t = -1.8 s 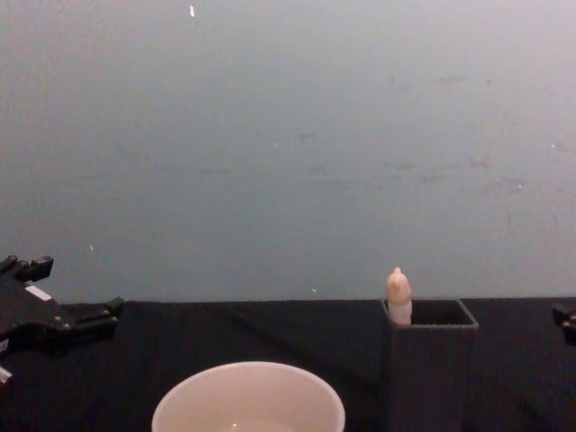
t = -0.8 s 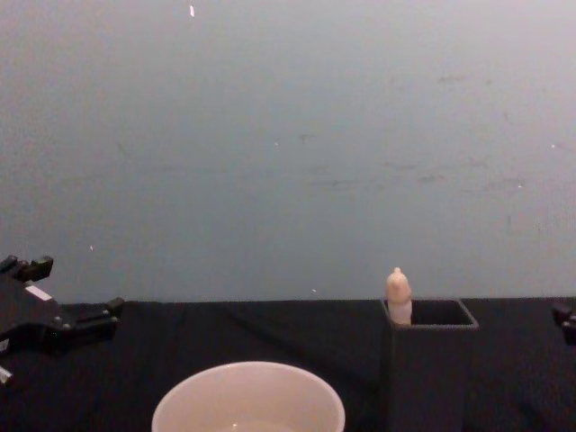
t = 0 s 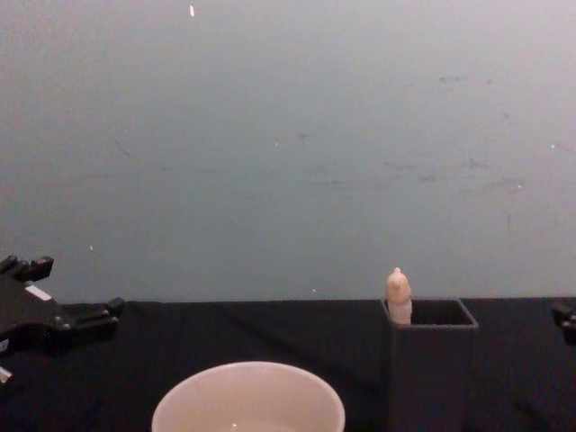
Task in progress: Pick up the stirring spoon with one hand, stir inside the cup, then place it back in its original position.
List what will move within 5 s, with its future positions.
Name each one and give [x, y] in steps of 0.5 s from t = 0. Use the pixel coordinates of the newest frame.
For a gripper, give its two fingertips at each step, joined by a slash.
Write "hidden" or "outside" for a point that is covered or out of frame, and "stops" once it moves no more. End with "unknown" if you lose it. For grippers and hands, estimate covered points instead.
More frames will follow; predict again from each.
spoon with beige handle: [403, 353] [403, 353] [403, 353] [403, 353] [403, 353] [403, 353] [403, 353] [403, 353] [404, 351] [404, 346] [410, 314]
robot's right gripper: [562, 313]/outside [559, 311]/outside [529, 295]/outside [477, 312]/[530, 273] [401, 322]/[455, 283] [365, 319]/[421, 280] [357, 321]/[414, 281] [359, 319]/[411, 283] [372, 309]/[398, 291] [382, 305]/[394, 296] [393, 275]/[405, 267]

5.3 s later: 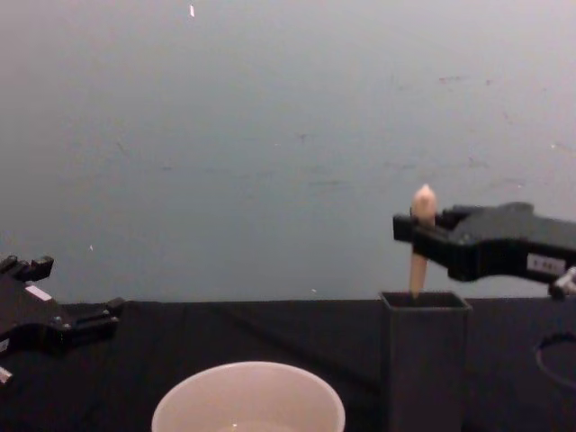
spoon with beige handle: [417, 274] [420, 218] [399, 158] [314, 190] [282, 254] [266, 320] [275, 345] [292, 348] [273, 370] [248, 369] [260, 348]
robot's right gripper: [402, 223]/[414, 216] [411, 161]/[424, 156] [397, 95]/[410, 92] [297, 118]/[312, 115] [256, 250]/[270, 244] [245, 293]/[259, 286] [255, 294]/[269, 287] [285, 294]/[299, 287] [268, 321]/[282, 312] [230, 317]/[245, 309] [243, 301]/[258, 293]

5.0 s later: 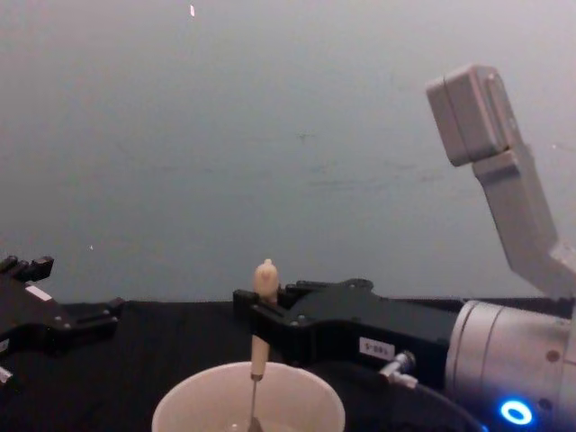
spoon with beige handle: [260, 348] [293, 347] [286, 371] [253, 374] [250, 356] [282, 344] [291, 365] [254, 383] [245, 365] [252, 340] [273, 276]
robot's right gripper: [243, 301]/[258, 293] [278, 300]/[292, 293] [274, 319]/[288, 311] [230, 323]/[245, 315] [230, 303]/[245, 295] [266, 296]/[280, 289] [282, 310]/[296, 303] [238, 335]/[253, 326] [208, 309]/[224, 301] [238, 294]/[252, 288] [256, 286]/[270, 280]

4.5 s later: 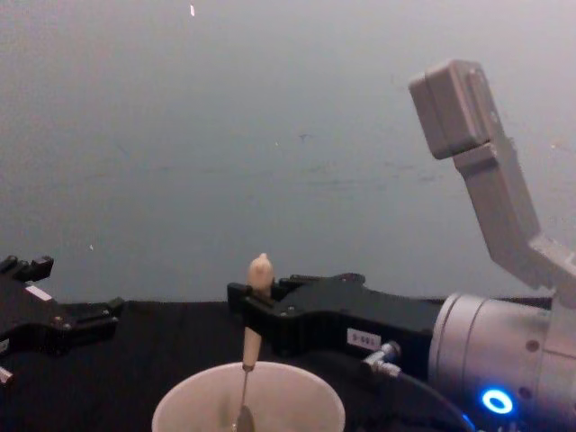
spoon with beige handle: [252, 340] [273, 276] [293, 211] [382, 158] [438, 175] [456, 218] [440, 276] [433, 315] [428, 326] [410, 343] [417, 342]
robot's right gripper: [238, 294]/[252, 288] [256, 286]/[270, 280] [282, 161]/[297, 159] [382, 89]/[396, 88] [447, 123]/[461, 121] [452, 161]/[466, 159] [428, 230]/[442, 226] [419, 272]/[433, 267] [417, 275]/[432, 270] [399, 279]/[444, 263] [389, 282]/[455, 260]

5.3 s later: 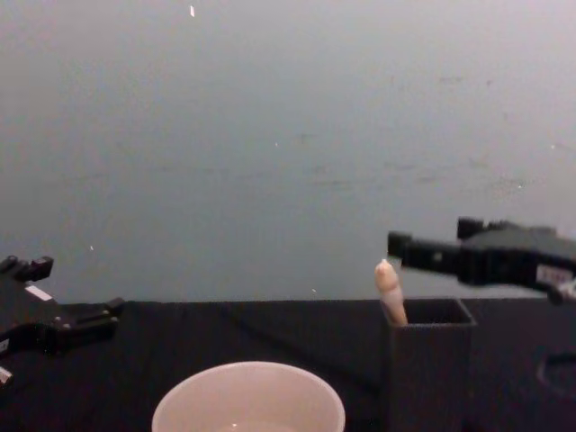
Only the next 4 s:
robot's right gripper: [395, 247]/[462, 230] [486, 237]/[559, 227] [497, 329]/[569, 313] [498, 338]/[570, 322] stops

